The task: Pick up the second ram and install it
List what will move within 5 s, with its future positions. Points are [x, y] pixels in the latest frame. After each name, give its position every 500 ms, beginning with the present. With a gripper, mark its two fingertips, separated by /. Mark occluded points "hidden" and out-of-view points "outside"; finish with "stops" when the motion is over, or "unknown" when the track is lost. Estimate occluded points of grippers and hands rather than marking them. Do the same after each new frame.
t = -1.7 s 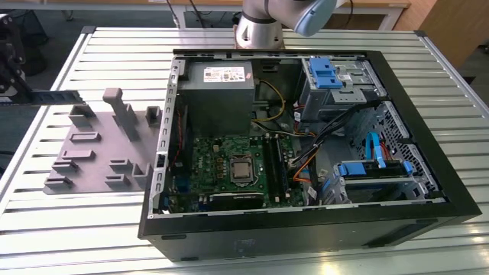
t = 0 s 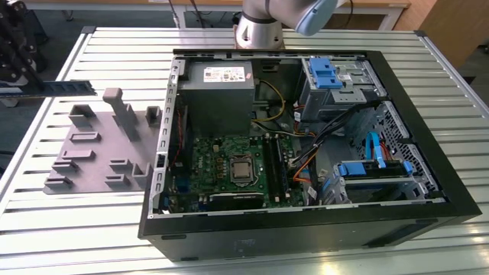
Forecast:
blue RAM stick: [43, 89] [58, 89] [74, 89] [92, 88] [109, 88] [126, 87] [142, 87] [159, 87] [176, 86] [192, 86] [208, 86]
gripper: [40, 94]/[39, 96] [57, 94]/[56, 96] [74, 93]/[73, 96] [91, 93]/[90, 95] [107, 93]/[107, 95] [124, 93]/[123, 95] [140, 92]/[140, 94] [156, 92]/[156, 94] [172, 92]/[172, 94] [188, 91]/[188, 94] [203, 91]/[203, 93]

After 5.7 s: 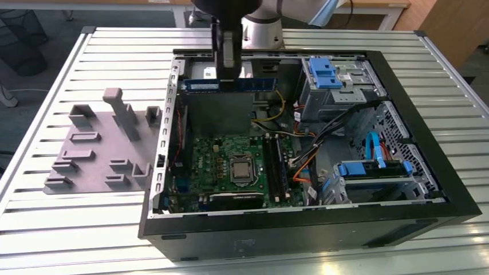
blue RAM stick: [228, 86] [246, 85] [260, 85] [270, 85] [271, 85] stops
gripper: [226, 91]/[226, 93] [241, 90]/[241, 93] [256, 90]/[257, 92] [264, 90]/[265, 92] [265, 90]/[265, 92] stops

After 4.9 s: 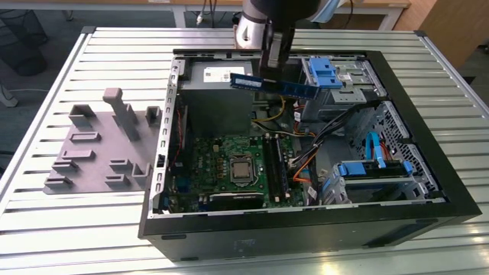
blue RAM stick: [274, 86] [274, 87] [274, 88] [274, 89] [274, 90] [275, 91] [275, 93] [275, 94] [275, 96] stops

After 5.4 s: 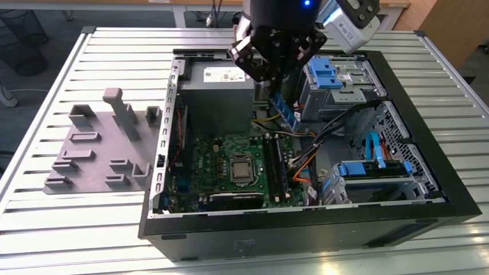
blue RAM stick: [276, 100] [276, 102] [275, 104] [275, 105] [276, 111] [277, 116] [278, 121] [279, 126] [278, 130] [277, 134] [276, 137]
gripper: [272, 97]/[270, 98] [272, 98]/[270, 99] [273, 99]/[270, 99] [273, 100]/[270, 100] [274, 103]/[272, 103] [277, 107]/[274, 107] [277, 110]/[275, 111] [276, 114]/[274, 114] [276, 118]/[273, 118] [275, 121]/[273, 121] [274, 124]/[272, 124]

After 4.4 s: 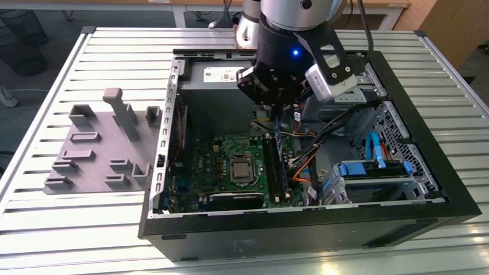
blue RAM stick: [277, 133] [277, 136] [276, 140] [278, 142] [278, 145] [278, 148] [277, 150] [277, 153] [276, 155] stops
gripper: [275, 120]/[273, 120] [274, 123]/[272, 123] [273, 125]/[271, 125] [276, 128]/[274, 128] [276, 131]/[273, 131] [275, 133]/[273, 133] [274, 136]/[272, 136] [274, 139]/[271, 139] [273, 142]/[271, 142] [273, 145]/[271, 145] [273, 148]/[271, 148]

